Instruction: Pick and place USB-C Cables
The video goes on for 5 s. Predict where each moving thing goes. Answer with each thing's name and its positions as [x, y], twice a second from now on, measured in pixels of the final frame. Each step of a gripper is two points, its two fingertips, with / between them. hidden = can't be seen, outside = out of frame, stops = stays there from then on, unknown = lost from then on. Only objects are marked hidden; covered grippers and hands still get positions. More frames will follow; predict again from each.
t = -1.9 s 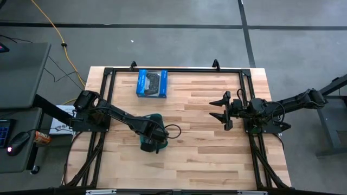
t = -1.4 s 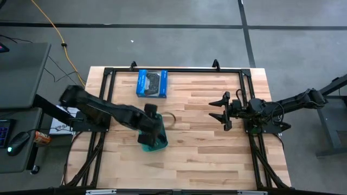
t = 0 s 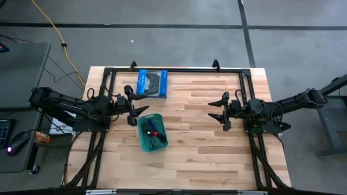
robot's left gripper: [148, 97]/[149, 106] [148, 97]/[149, 106] [147, 94]/[149, 103] [128, 91]/[129, 94] [134, 102]/[134, 102] [136, 114]/[136, 114] stops
robot's right gripper: [208, 114]/[208, 104] [208, 114]/[208, 104] [208, 114]/[208, 104] [208, 114]/[208, 104] [208, 113]/[208, 104] [208, 114]/[208, 105] [210, 107]/[211, 103] [220, 105]/[220, 105] [219, 114]/[219, 114] stops

